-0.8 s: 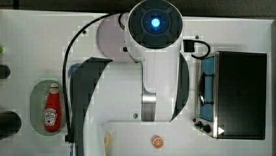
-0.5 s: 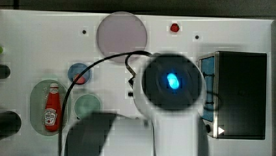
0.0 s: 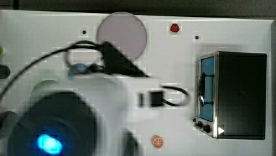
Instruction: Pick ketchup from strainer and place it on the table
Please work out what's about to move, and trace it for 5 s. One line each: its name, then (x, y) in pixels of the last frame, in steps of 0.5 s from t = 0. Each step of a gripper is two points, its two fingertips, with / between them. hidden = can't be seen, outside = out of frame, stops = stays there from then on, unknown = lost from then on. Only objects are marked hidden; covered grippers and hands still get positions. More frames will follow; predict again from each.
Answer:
red ketchup bottle: hidden (53, 109) (53, 109) (53, 109) (53, 109) (53, 109) (52, 110) (38, 114) (52, 104) (77, 90) (106, 80)
gripper: (132, 99)/(106, 76) (69, 99)/(43, 90) (37, 112)/(11, 110) (50, 108)/(28, 108) (64, 107)/(45, 107) (61, 106)/(42, 105) (58, 108)/(45, 107) (39, 118)/(25, 115) (27, 111)/(9, 109) (64, 83)/(48, 79) (122, 72)/(106, 68)

